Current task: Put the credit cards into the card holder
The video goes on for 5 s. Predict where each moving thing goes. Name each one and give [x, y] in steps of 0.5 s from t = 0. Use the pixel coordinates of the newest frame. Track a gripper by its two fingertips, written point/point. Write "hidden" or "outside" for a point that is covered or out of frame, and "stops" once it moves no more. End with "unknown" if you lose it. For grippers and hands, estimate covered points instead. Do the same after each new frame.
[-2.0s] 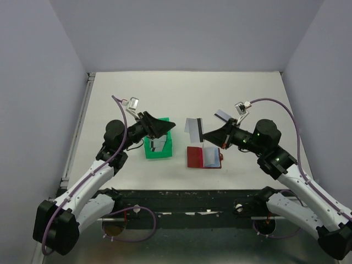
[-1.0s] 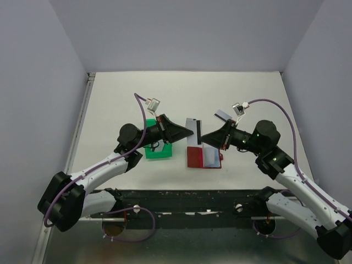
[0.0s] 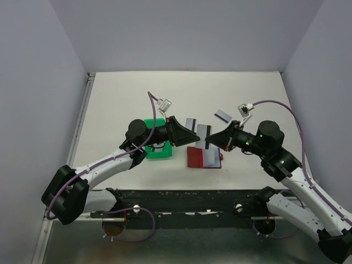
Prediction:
grey credit card with black stripe: [203, 136] [211, 137] [220, 138] [219, 141] [213, 144] [204, 149] [201, 152] [201, 153] [203, 153] [205, 154] [207, 157]
robot's left gripper: [199, 136]/[200, 137] [193, 137]/[197, 137] [192, 137]/[196, 138] [192, 138]/[195, 139] [191, 139]/[195, 140] [186, 145]/[191, 146] [189, 152]/[189, 152] [191, 157]/[191, 157] [194, 158]/[194, 158] [193, 160]/[193, 160] [194, 162]/[194, 162]
robot's right gripper: [207, 137]/[207, 137] [226, 142]/[226, 142] [225, 138]/[225, 138] [221, 142]/[221, 142] [216, 146]/[216, 146] [204, 147]/[204, 147] [202, 151]/[202, 151] [203, 152]/[203, 152] [204, 151]/[204, 151] [207, 154]/[207, 154] [209, 158]/[209, 158]

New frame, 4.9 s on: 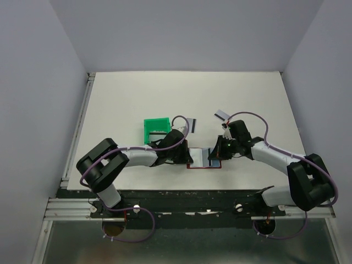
grey credit card with black stripe: [207, 157] [206, 158] [206, 158] [205, 158] [203, 157] [202, 156] [202, 156] [203, 156] [207, 153] [210, 149] [219, 147]
robot's left gripper: [193, 161]/[193, 161] [194, 162]/[194, 162] [194, 162]/[194, 162] [194, 162]/[194, 162] [194, 162]/[194, 162] [191, 161]/[191, 161] [186, 160]/[186, 160] stops
robot's right gripper: [209, 158]/[209, 158] [208, 158]/[208, 158] [208, 158]/[208, 158] [207, 158]/[207, 158] [206, 157]/[206, 157] [205, 157]/[205, 157] [205, 157]/[205, 157] [205, 155]/[205, 155] [207, 154]/[207, 154] [212, 149]/[212, 149] [221, 146]/[221, 146]

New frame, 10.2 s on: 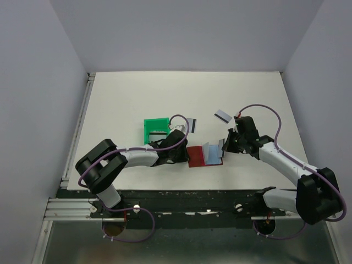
grey credit card with black stripe: [222, 148] [219, 148] [216, 148] [214, 147] [215, 146] [216, 146] [219, 145] [223, 146] [222, 148] [220, 147] [217, 147]
robot's right gripper: [224, 148]/[224, 148] [221, 147]/[221, 147] [218, 148]/[218, 148] [215, 147]/[215, 147] [216, 147]/[216, 147] [217, 145]/[217, 145] [221, 145]/[221, 145] [225, 146]/[225, 146] [224, 148]/[224, 148] [222, 147]/[222, 147] [218, 147]/[218, 147]

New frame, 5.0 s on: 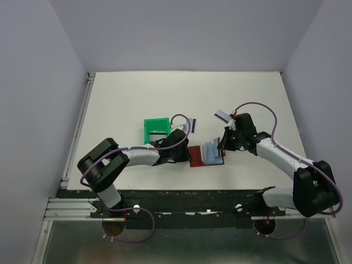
grey credit card with black stripe: [217, 147] [214, 147] [211, 147] [206, 146] [205, 147] [205, 148] [208, 147] [212, 145] [212, 151] [214, 164] [212, 167]
robot's left gripper: [191, 158]/[191, 158] [191, 158]/[191, 158] [185, 159]/[185, 159] [190, 146]/[190, 146] [202, 149]/[202, 149] [203, 153]/[203, 153] stops
robot's right gripper: [218, 147]/[218, 147] [217, 147]/[217, 147] [213, 147]/[213, 147] [208, 146]/[208, 146] [207, 147]/[207, 147] [207, 147]/[207, 147] [210, 147]/[210, 147] [214, 145]/[214, 145] [214, 148]/[214, 148] [216, 165]/[216, 165] [214, 167]/[214, 167]

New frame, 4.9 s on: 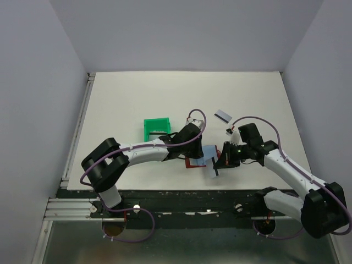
grey credit card with black stripe: [212, 167] [212, 167] [211, 167] [210, 166] [209, 165] [209, 164] [208, 159] [206, 155] [206, 155] [204, 153] [203, 152]
robot's left gripper: [203, 155]/[203, 155] [203, 155]/[203, 155] [204, 155]/[204, 155] [205, 155]/[205, 155] [206, 155]/[206, 155] [202, 158]/[202, 158] [191, 159]/[191, 159] [186, 163]/[186, 163] stops
robot's right gripper: [214, 167]/[214, 167] [213, 166]/[213, 166] [213, 166]/[213, 166] [212, 166]/[212, 166] [210, 164]/[210, 164] [211, 163]/[211, 163] [208, 157]/[208, 157] [207, 155]/[207, 155] [208, 154]/[208, 154] [206, 152]/[206, 152] [204, 151]/[204, 151]

